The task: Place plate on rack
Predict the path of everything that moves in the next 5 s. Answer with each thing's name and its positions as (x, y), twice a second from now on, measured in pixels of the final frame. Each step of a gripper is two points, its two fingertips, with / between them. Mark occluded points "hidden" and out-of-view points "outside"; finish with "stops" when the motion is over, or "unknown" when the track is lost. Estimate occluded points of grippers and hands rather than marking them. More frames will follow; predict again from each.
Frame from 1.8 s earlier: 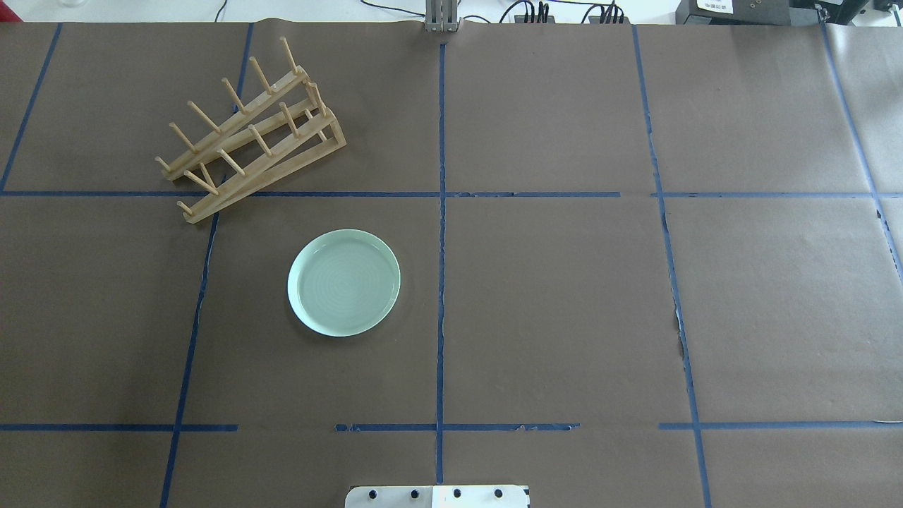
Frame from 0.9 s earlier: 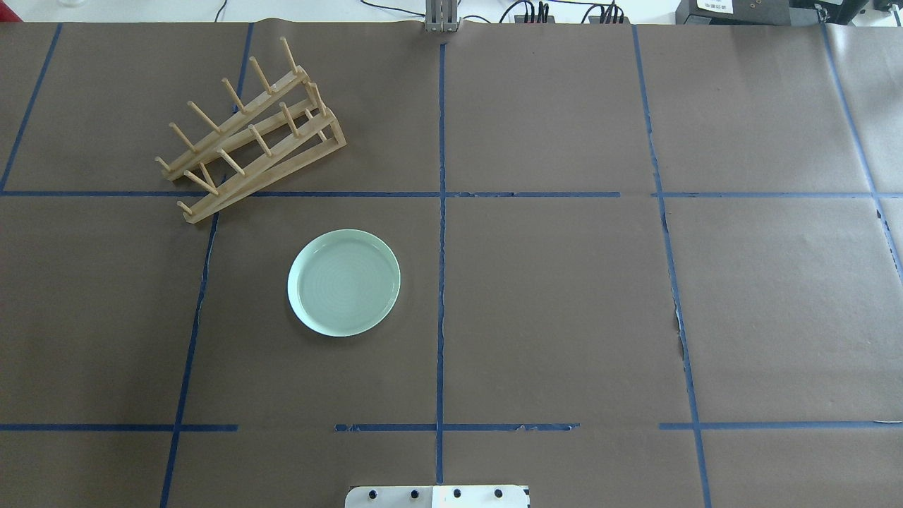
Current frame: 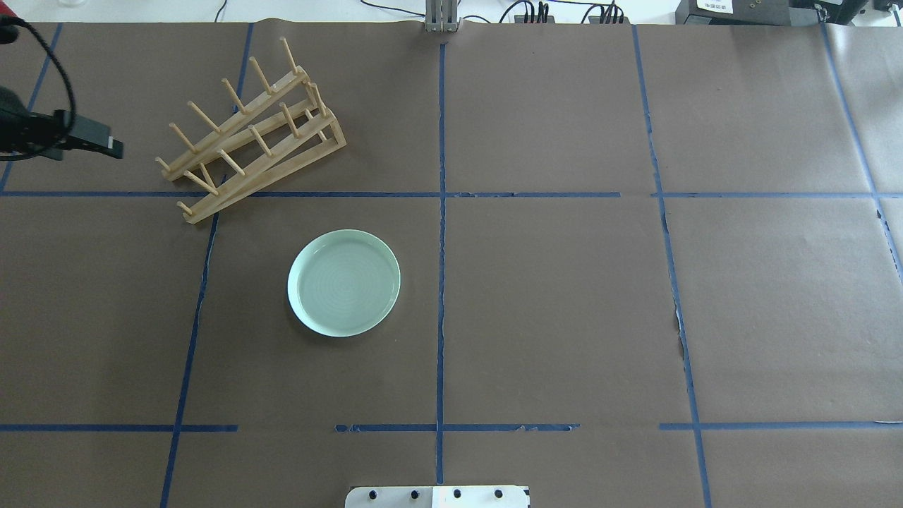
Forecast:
pale green plate: (344, 282) (344, 282) (344, 282) (344, 282) (344, 282) (344, 282) (344, 282) (341, 281) (340, 275) (354, 237) (370, 144)
robot's left gripper: (60, 152)/(117, 151) (235, 189)/(294, 178) (337, 222)/(394, 207) (369, 249)/(421, 230) (366, 259)/(418, 241) (375, 248)/(416, 236) (370, 257)/(406, 249) (373, 266)/(398, 261) (388, 264)/(390, 264) (417, 237)/(419, 236) (439, 126)/(441, 126)

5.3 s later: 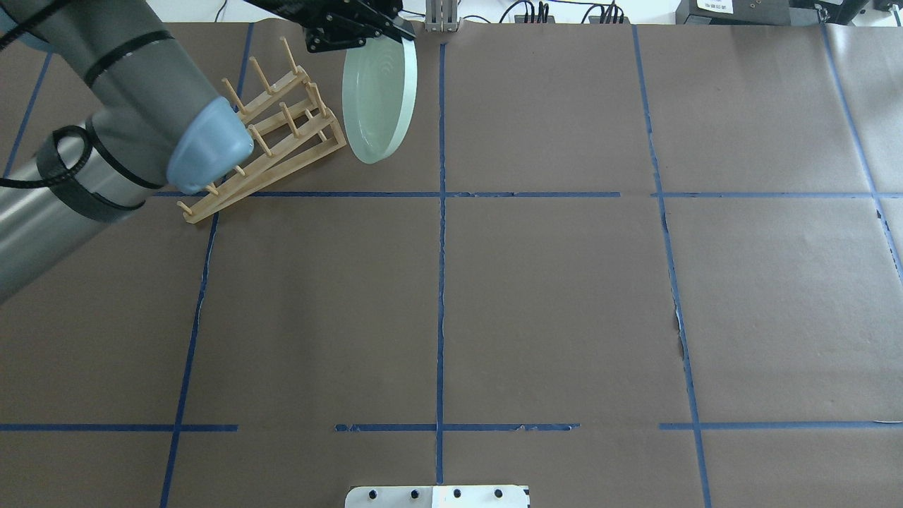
pale green plate: (380, 92) (327, 49) (281, 12) (279, 21) (277, 29) (280, 54) (283, 71) stops
robot's left gripper: (411, 39)/(412, 38) outside outside outside outside (272, 8)/(272, 6) (277, 33)/(278, 32) (274, 42)/(279, 23) (244, 93)/(271, 56) (134, 115)/(187, 107) outside

